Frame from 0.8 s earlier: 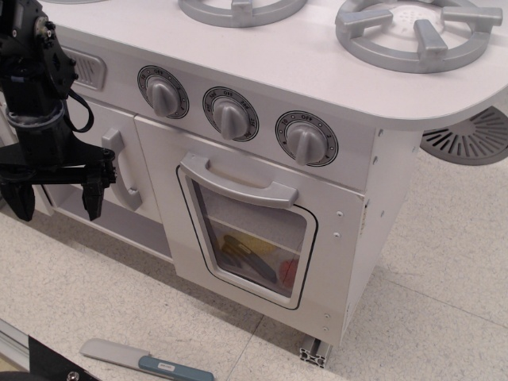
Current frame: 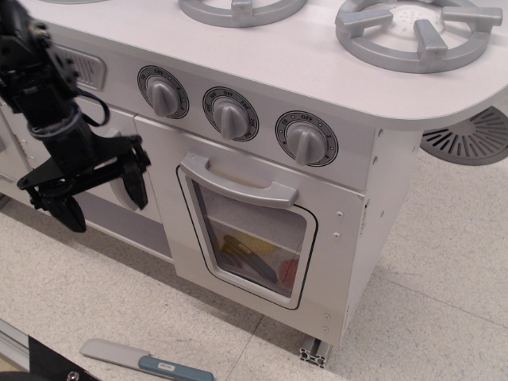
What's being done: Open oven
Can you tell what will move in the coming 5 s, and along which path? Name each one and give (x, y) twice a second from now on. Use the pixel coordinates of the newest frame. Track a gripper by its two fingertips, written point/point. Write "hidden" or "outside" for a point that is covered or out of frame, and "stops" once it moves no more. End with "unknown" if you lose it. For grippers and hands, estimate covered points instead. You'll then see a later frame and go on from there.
white oven door with window and gray handle: (252, 237) (252, 237) (252, 237) (251, 237) (248, 244) (241, 272) (237, 295) (237, 297) (237, 299) (250, 329) (273, 358)
black two-finger gripper: (81, 232)/(142, 208) (128, 220)/(170, 177) (171, 225)/(205, 179) (196, 229)/(227, 183) (198, 237)/(233, 189) (151, 263)/(202, 222) (112, 253)/(179, 225) (118, 234)/(184, 210) (123, 249)/(184, 225) (145, 292)/(203, 263) (176, 342)/(236, 304)

